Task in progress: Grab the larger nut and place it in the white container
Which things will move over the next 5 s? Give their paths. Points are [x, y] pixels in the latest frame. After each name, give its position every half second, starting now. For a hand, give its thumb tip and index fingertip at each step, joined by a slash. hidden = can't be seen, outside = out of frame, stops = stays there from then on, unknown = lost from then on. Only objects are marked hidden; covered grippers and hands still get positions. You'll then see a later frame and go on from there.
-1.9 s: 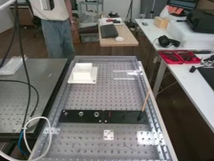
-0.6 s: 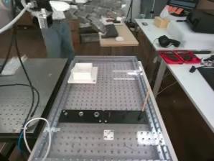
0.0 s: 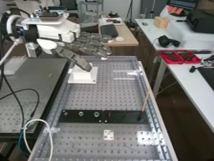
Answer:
five-fingered robot hand: [90, 70]/[106, 58] [81, 108]/[96, 98] [81, 128]/[96, 118] [85, 134]/[100, 123] [89, 133]/[101, 122] [90, 134]/[102, 123] [91, 135]/[103, 126] [91, 137]/[103, 127] [92, 137]/[103, 126] [93, 135]/[105, 126] [95, 135]/[106, 126]
human hand, black glove on the left: outside [39, 21]/[45, 17] [41, 24]/[46, 21] [43, 27]/[47, 24] [44, 28]/[49, 25] [44, 30]/[50, 27] [45, 31]/[50, 29] [45, 32]/[51, 29] stops

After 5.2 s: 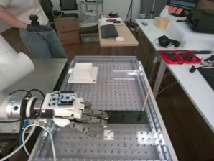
five-fingered robot hand: [96, 135]/[106, 126] [98, 127]/[108, 117] [101, 113]/[110, 103] [102, 94]/[109, 84] [104, 80]/[107, 71] [104, 72]/[106, 65] [106, 63]/[107, 57] [106, 63]/[107, 57] [105, 65]/[109, 57] [109, 62]/[119, 51] [110, 65]/[123, 52]
human hand, black glove on the left: [46, 31]/[52, 29] [47, 28]/[53, 25] [49, 22]/[54, 19] [50, 18]/[55, 16] [52, 15]/[58, 13] [56, 15]/[62, 13] [57, 15]/[62, 13] [55, 14]/[61, 12] [51, 7]/[56, 4] outside outside

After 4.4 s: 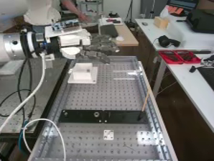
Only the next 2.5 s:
five-fingered robot hand: [109, 62]/[118, 51] [110, 64]/[122, 52] [110, 67]/[126, 53] [111, 69]/[130, 55] [109, 63]/[128, 47] [110, 62]/[128, 47]

